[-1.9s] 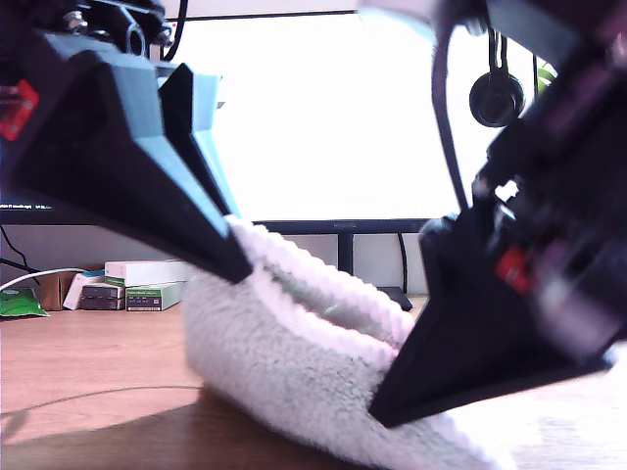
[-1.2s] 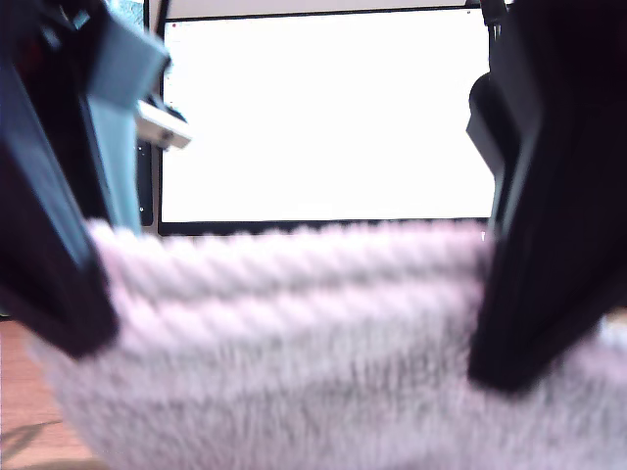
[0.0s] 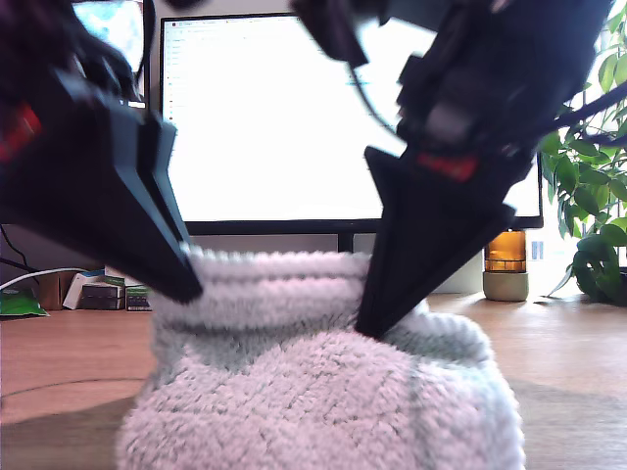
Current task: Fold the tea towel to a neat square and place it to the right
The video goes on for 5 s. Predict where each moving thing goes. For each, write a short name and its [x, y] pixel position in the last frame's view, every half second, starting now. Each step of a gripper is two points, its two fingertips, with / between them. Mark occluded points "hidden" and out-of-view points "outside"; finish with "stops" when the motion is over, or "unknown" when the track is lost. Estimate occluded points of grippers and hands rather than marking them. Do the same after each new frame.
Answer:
fluffy pale pink tea towel: [321, 378] [302, 380] [302, 393] [301, 397] stops
left gripper: [192, 298]/[203, 279] [204, 296]/[212, 285] [214, 328]/[221, 318] [215, 334]/[227, 317] [205, 331]/[215, 303] [187, 210]/[192, 203] [177, 144]/[185, 135] [148, 137]/[157, 128] [130, 147]/[139, 138] [138, 162]/[146, 151] [145, 180]/[154, 168]
right gripper: [364, 334]/[372, 321] [335, 328]/[343, 319] [338, 360]/[345, 349] [332, 365]/[345, 347] [317, 334]/[329, 320] [336, 260]/[346, 254] [323, 223]/[330, 216] [356, 187]/[357, 178] [386, 221]/[381, 210] [337, 291]/[332, 280] [265, 353]/[267, 344]

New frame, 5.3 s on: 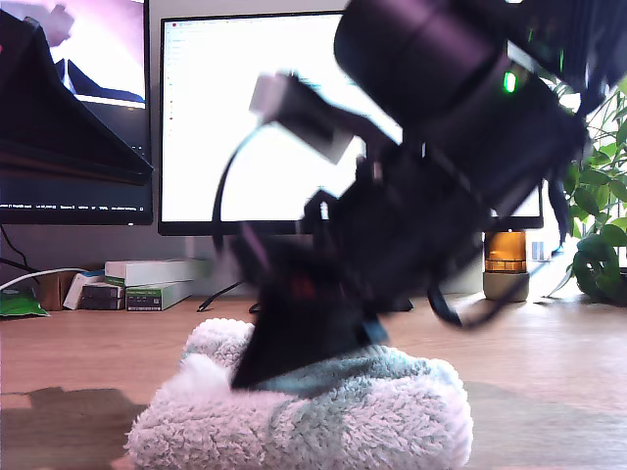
fluffy pale pink tea towel: [301, 399] [387, 389] [502, 371] [600, 372] [618, 362] stops
left gripper: [143, 183]/[153, 169] [141, 188]/[152, 173] [138, 193]/[150, 178] [138, 196]/[150, 181] [141, 192]/[152, 178] [145, 183]/[155, 171] [138, 168]/[148, 157] [77, 142]/[87, 132] outside outside outside
right gripper: [235, 389]/[245, 382] [336, 387]/[349, 378] [458, 358]/[471, 351] [586, 360]/[598, 353] outside outside outside outside outside outside outside

